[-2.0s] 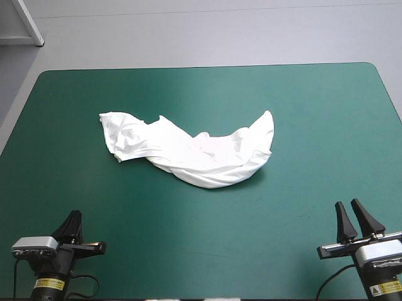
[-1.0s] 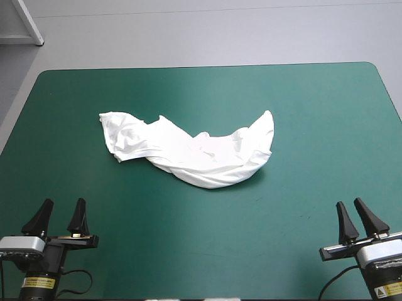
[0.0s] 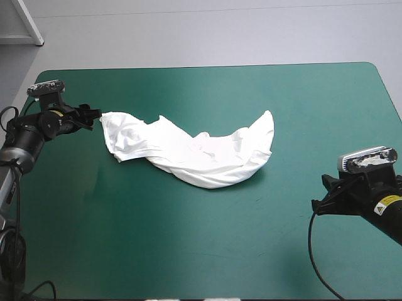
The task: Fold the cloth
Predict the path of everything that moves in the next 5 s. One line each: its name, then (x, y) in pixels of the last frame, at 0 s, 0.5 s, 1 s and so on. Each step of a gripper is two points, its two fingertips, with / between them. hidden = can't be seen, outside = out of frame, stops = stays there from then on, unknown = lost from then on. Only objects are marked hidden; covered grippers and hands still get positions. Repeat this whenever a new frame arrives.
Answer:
white T-shirt: (195, 150) (195, 150) (195, 150) (195, 151) (195, 151) (195, 152) (195, 151) (189, 125) (188, 87) (187, 103) (185, 134)
left gripper: (77, 116)/(92, 119) (95, 121)/(107, 124) (106, 120)/(113, 124) (113, 123)/(117, 126) (113, 125)/(116, 126) (113, 126)/(116, 127) (113, 125)/(115, 127) (92, 84)/(95, 85) (26, 26)/(30, 27) (33, 39)/(37, 40) (61, 71)/(64, 71)
right gripper: (323, 197)/(335, 187) (309, 191)/(320, 184) (299, 174)/(309, 167) (287, 149)/(297, 143) (271, 128)/(280, 122) (264, 124)/(269, 121) (263, 120)/(265, 118) (273, 76)/(276, 74) (331, 18)/(335, 17) (327, 26)/(331, 25) (303, 52)/(307, 51)

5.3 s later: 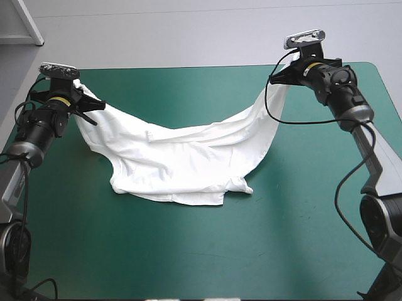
white T-shirt: (183, 153) (186, 154) (185, 154) (185, 154) (185, 154) (185, 154) (185, 154) (185, 154) (185, 154) (184, 152) (173, 117)
left gripper: (78, 90)/(81, 90) (75, 98)/(98, 100) (43, 105)/(71, 108) (70, 115)/(90, 117) (80, 113)/(93, 115) (89, 111)/(97, 113) (97, 110)/(99, 111) (97, 110)/(99, 111) (97, 110)/(99, 111) (93, 109)/(96, 110) (72, 78)/(75, 80)
right gripper: (290, 67)/(293, 66) (275, 82)/(295, 77) (275, 115)/(290, 106) (233, 160)/(245, 150) (224, 179)/(235, 169) (216, 199)/(225, 187) (209, 212)/(217, 201) (205, 209)/(212, 200) (209, 200)/(212, 197) (210, 193)/(212, 191) (215, 102)/(218, 100)

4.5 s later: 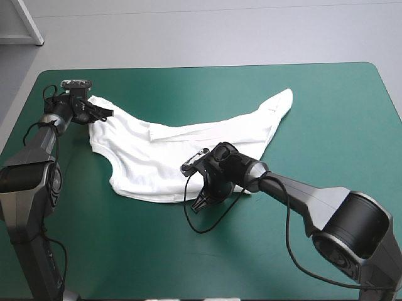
white T-shirt: (185, 154) (174, 121) (160, 63) (160, 78) (155, 126) (163, 133) (164, 139) (164, 142) stops
left gripper: (95, 111)/(97, 112) (72, 78)/(75, 80) outside outside (13, 2)/(17, 3) (54, 25)/(58, 26) (77, 50)/(81, 51) (81, 59)/(95, 61) (57, 50)/(82, 53) (59, 103)/(82, 106) (72, 176)/(93, 179)
right gripper: (210, 199)/(212, 197) (211, 110)/(214, 107) (270, 6)/(275, 4) outside (258, 3)/(262, 1) (256, 23)/(260, 21) (242, 46)/(245, 45) (242, 51)/(256, 47) (257, 50)/(277, 44) (258, 89)/(275, 81) (264, 145)/(277, 137)

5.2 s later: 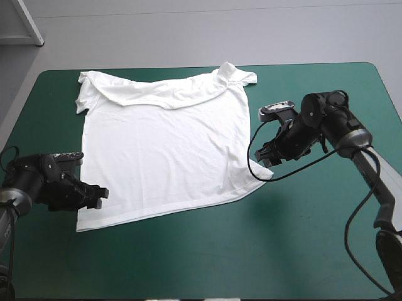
white T-shirt: (164, 143) (164, 143) (164, 143) (164, 143) (163, 136) (161, 111) (162, 80) (162, 87) (161, 101) (170, 62) (185, 73)
left gripper: (77, 204)/(97, 208) (83, 217)/(98, 219) (89, 213)/(94, 215) (91, 213)/(94, 214) (87, 191)/(90, 193) (68, 122)/(72, 123) (36, 38)/(40, 39) outside outside outside outside
right gripper: (266, 167)/(277, 158) (264, 170)/(275, 161) (261, 180)/(269, 173) (253, 177)/(257, 173) (249, 156)/(252, 154) (247, 93)/(251, 92) (259, 25)/(263, 23) outside outside outside outside

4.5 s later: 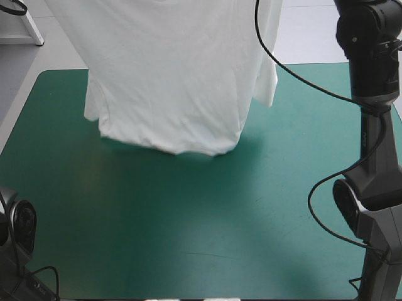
white T-shirt: (172, 56) (186, 74) (193, 93) (189, 131) (188, 162) (190, 167) (193, 171) stops
left gripper: outside outside (100, 107)/(102, 108) (94, 178)/(97, 179) (86, 226)/(91, 227) (82, 211)/(94, 213) (78, 196)/(96, 198) (84, 180)/(101, 182) (95, 163)/(108, 165) (106, 146)/(115, 148) (113, 139)/(117, 141)
right gripper: outside outside (253, 81)/(256, 80) (269, 162)/(273, 161) (286, 229)/(290, 227) (286, 235)/(294, 229) (285, 241)/(297, 231) (287, 225)/(300, 215) (289, 196)/(302, 188) (291, 167)/(304, 160) (285, 144)/(296, 138)

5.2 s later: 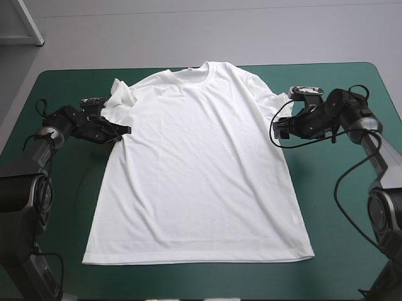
white T-shirt: (194, 172) (194, 172) (193, 170) (190, 128) (187, 86) (221, 90) (259, 101) (253, 107) (250, 118) stops
left gripper: (115, 139)/(117, 140) (116, 138)/(118, 139) (114, 136)/(117, 137) (84, 88)/(87, 89) (54, 40)/(58, 41) (61, 33)/(67, 34) (74, 32)/(82, 33) (78, 38)/(100, 42) (115, 73)/(134, 77) (150, 101)/(164, 101) (185, 128)/(194, 124)
right gripper: (280, 137)/(291, 131) (268, 134)/(277, 129) (261, 132)/(264, 130) (278, 81)/(281, 79) (294, 30)/(298, 28) (291, 23)/(295, 21) (283, 24)/(289, 23) (276, 45)/(295, 38) (296, 72)/(315, 64) (296, 109)/(313, 100) (297, 145)/(311, 136)

